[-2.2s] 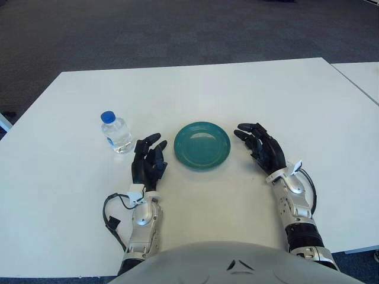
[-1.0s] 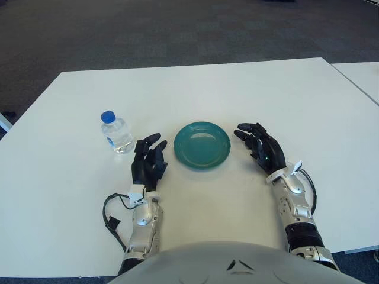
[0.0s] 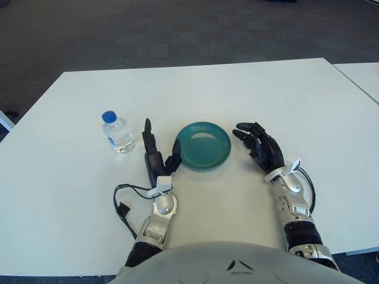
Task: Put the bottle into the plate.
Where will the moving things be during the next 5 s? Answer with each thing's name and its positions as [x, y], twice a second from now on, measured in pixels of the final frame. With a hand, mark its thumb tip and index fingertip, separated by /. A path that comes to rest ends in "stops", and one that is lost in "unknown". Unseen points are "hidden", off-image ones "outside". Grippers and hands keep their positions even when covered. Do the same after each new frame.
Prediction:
left robot hand: [178, 140]/[147, 119] [185, 138]/[146, 112] [200, 147]/[158, 114] [189, 149]/[146, 118] [167, 151]/[127, 127] [145, 155]/[113, 138] [123, 160]/[95, 144] [90, 167]/[62, 159] [60, 162]/[41, 160] [83, 148]/[42, 148] [112, 132]/[52, 135]
right robot hand: [249, 137]/[236, 125] [249, 137]/[236, 125] [249, 137]/[236, 125] [249, 137]/[236, 125] [250, 136]/[237, 125] [251, 134]/[238, 122] [252, 129]/[241, 117] [253, 127]/[242, 114] [255, 124]/[244, 111] [257, 123]/[246, 109] [259, 123]/[248, 108]

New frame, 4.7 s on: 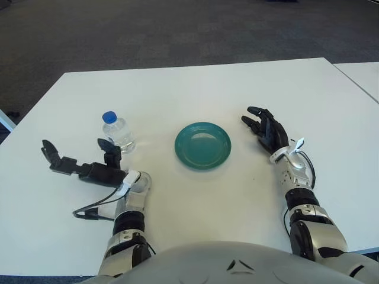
left robot hand: [98, 140]/[44, 140] [121, 127]/[57, 131] [142, 130]/[81, 129] [156, 134]/[99, 131] [151, 135]/[101, 137] [147, 135]/[100, 138] [142, 135]/[97, 139] [136, 135]/[94, 140] [129, 136]/[88, 143] [120, 136]/[81, 144] [116, 134]/[78, 141]
right robot hand: [258, 123]/[248, 109] [259, 123]/[249, 108] [258, 123]/[248, 109] [258, 123]/[247, 110] [258, 124]/[246, 110] [259, 125]/[248, 110] [262, 125]/[252, 109] [266, 125]/[256, 108] [268, 126]/[258, 108] [272, 129]/[262, 107] [274, 129]/[264, 107]

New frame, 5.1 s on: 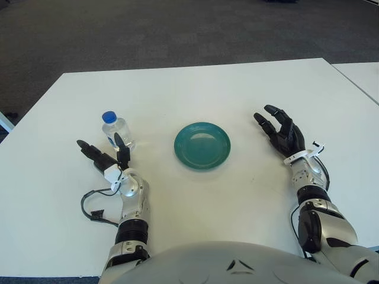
clear water bottle with blue cap: [117, 133] [118, 132] [118, 129] [120, 128] [122, 124] [124, 122] [126, 122] [129, 121] [129, 122] [129, 123] [135, 128]
left robot hand: [115, 133]/[78, 141] [117, 129]/[81, 136] [121, 123]/[89, 127] [123, 120]/[93, 122] [128, 118]/[99, 118] [131, 115]/[104, 115] [137, 116]/[114, 114] [141, 117]/[119, 116] [141, 118]/[119, 116] [140, 119]/[118, 117] [147, 124]/[125, 121]
right robot hand: [274, 129]/[265, 106] [274, 130]/[265, 108] [275, 131]/[265, 109] [276, 132]/[266, 110] [274, 137]/[263, 116] [273, 139]/[261, 118] stops

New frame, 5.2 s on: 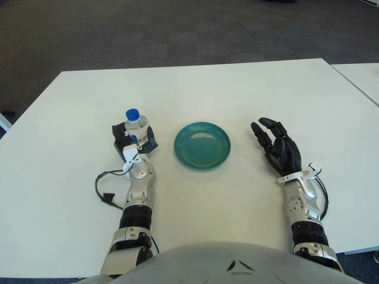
clear water bottle with blue cap: [137, 130] [156, 130] [165, 128] [168, 128] [169, 121] [171, 117] [174, 119] [178, 121] [183, 124] [194, 131] [196, 128]
left robot hand: [149, 127]/[128, 122] [168, 130]/[149, 121] [176, 130]/[158, 118] [179, 131]/[161, 119] [181, 124]/[163, 109] [184, 120]/[166, 104] [187, 122]/[170, 105] [190, 125]/[174, 108] [195, 129]/[180, 112] [205, 137]/[192, 120] [206, 134]/[194, 117]
right robot hand: [271, 141]/[259, 120] [269, 143]/[255, 125] [265, 145]/[250, 128] [261, 145]/[244, 131] [261, 145]/[243, 131] [261, 145]/[243, 131] [260, 146]/[242, 133] [258, 149]/[241, 135] [256, 150]/[239, 136] [255, 151]/[238, 137] [253, 153]/[236, 138]

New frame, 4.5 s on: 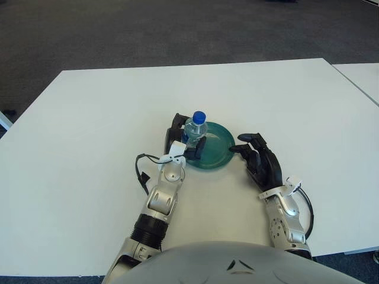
clear water bottle with blue cap: [194, 131] [196, 128] [197, 126] [199, 124] [200, 122] [198, 119] [191, 118] [181, 119] stops
round teal plate: [207, 145] [205, 144] [203, 143] [203, 143] [205, 139] [206, 132] [197, 130] [187, 131] stops
left robot hand: [205, 137]/[192, 120] [206, 134]/[194, 117] [206, 132]/[195, 115] [209, 130]/[197, 114] [209, 127]/[194, 110] [205, 124]/[188, 106] [193, 126]/[171, 108] [170, 128]/[149, 113] [152, 133]/[141, 123] [148, 135]/[141, 126] [148, 137]/[142, 127]

